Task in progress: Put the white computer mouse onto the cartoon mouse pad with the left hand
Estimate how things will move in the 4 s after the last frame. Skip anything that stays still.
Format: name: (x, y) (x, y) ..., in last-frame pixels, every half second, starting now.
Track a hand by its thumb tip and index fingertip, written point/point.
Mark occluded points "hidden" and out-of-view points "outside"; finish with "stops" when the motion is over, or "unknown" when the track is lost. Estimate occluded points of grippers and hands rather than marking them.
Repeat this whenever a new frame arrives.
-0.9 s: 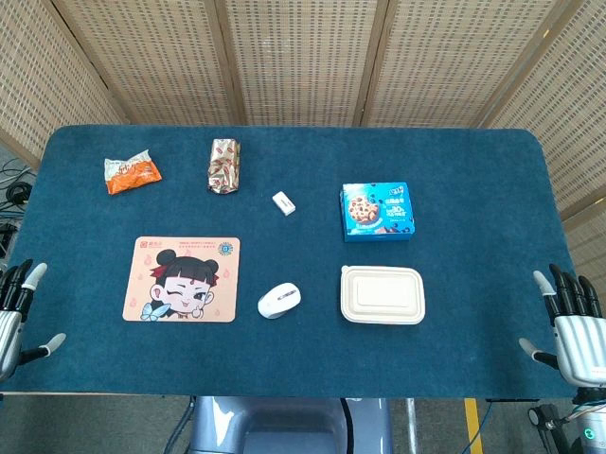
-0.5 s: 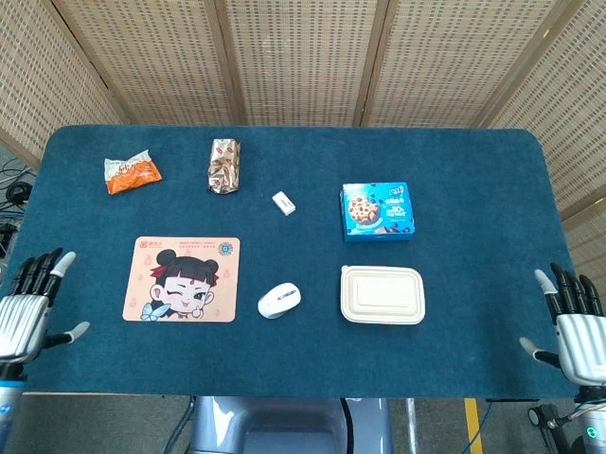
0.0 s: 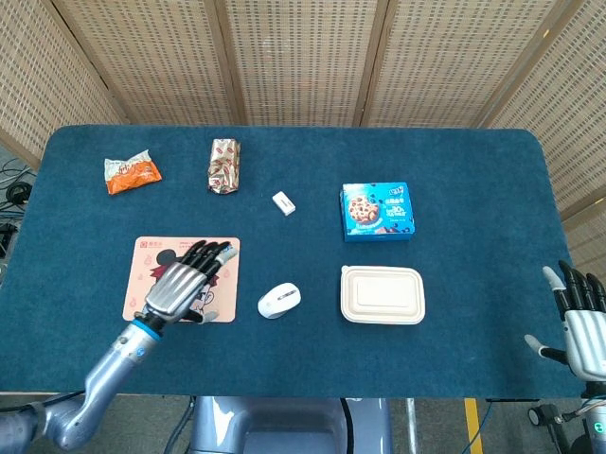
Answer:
white computer mouse: (279, 300) (279, 300) (279, 293) (278, 289) (278, 289) (254, 275) (200, 271) (187, 276) (184, 279)
left robot hand: (216, 314)/(237, 250) (278, 323)/(302, 263) (280, 312)/(301, 253) (279, 307)/(296, 253) (283, 306)/(290, 261) (265, 290)/(260, 252) (209, 284)/(203, 251) (194, 288)/(189, 257) (191, 292)/(186, 262)
right robot hand: (526, 337)/(544, 268) (529, 336)/(549, 267) (532, 334)/(553, 265) stops

